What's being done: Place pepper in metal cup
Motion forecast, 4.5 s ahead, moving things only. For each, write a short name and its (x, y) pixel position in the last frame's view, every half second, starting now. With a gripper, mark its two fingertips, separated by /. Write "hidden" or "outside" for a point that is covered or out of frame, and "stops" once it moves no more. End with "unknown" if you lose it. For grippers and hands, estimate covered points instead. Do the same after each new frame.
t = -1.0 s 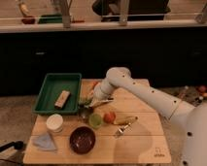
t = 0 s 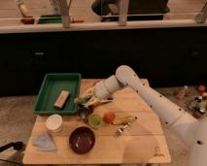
green pepper: (81, 100) (77, 103) (76, 106) (77, 108) (78, 109) (79, 110) (80, 111) (81, 111) (81, 111) (82, 113)
robot's right gripper: (84, 102)/(84, 101) (79, 104)/(78, 103) (78, 109)/(77, 107) (79, 111)/(78, 110) (80, 113)/(79, 112) (81, 114)/(80, 113) (81, 115)/(80, 114) (81, 116)/(80, 114) (84, 121)/(78, 109) (89, 124)/(78, 104)

